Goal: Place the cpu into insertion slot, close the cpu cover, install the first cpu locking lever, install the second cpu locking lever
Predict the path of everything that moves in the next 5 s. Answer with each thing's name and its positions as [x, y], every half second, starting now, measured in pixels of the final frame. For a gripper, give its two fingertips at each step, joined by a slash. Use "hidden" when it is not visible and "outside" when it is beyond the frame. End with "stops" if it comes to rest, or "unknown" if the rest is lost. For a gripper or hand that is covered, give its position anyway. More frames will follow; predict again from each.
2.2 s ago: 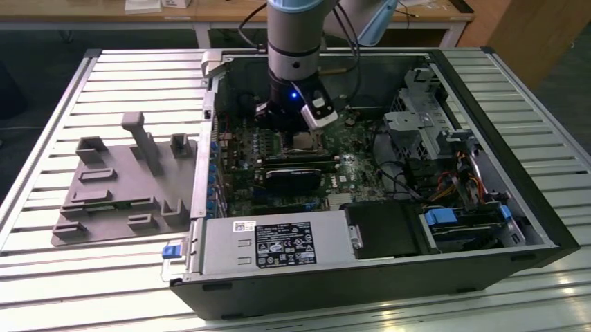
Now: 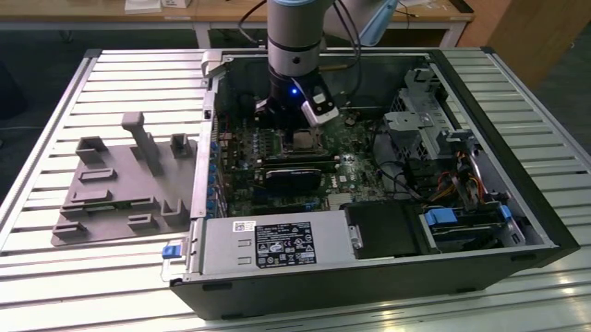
gripper: [290, 143]/[290, 143] [290, 140]/[290, 140] [291, 140]/[291, 140] [297, 140]/[296, 140] [303, 139]/[302, 139] [303, 139]/[303, 139] [304, 137]/[303, 137] [304, 133]/[304, 133] stops

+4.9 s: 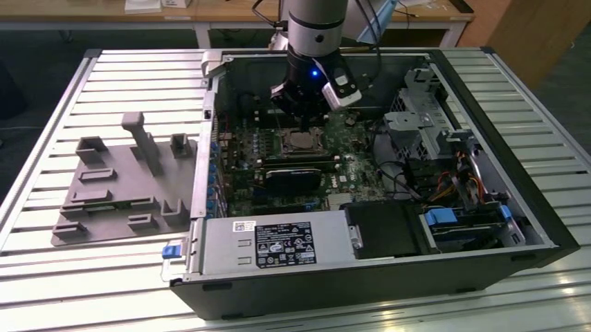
gripper: [304, 131]/[304, 131] [304, 131]/[303, 131] [298, 132]/[298, 132] [292, 132]/[292, 132] [285, 132]/[285, 132] [279, 133]/[278, 133] [273, 132]/[273, 132] [272, 129]/[271, 129] [271, 123]/[271, 123] [270, 118]/[270, 118] [269, 114]/[269, 114]

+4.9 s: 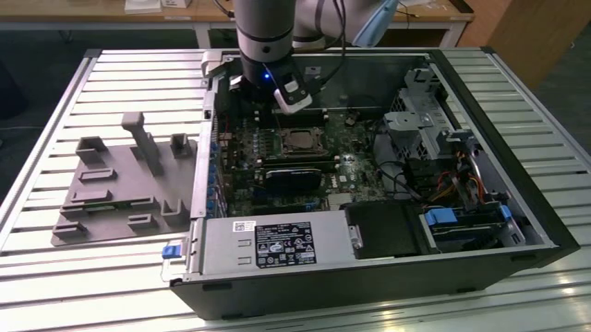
metal cpu locking lever: [278, 121] [278, 121] [280, 121] [285, 121] [290, 121] [295, 122] stops
gripper: [270, 115]/[269, 115] [269, 114]/[269, 114] [274, 113]/[273, 113] [283, 113]/[282, 113] [288, 113]/[288, 113] [289, 113]/[288, 113] [290, 115]/[290, 115] [293, 117]/[293, 117] [298, 117]/[297, 117] [302, 117]/[302, 117] [304, 117]/[303, 117]

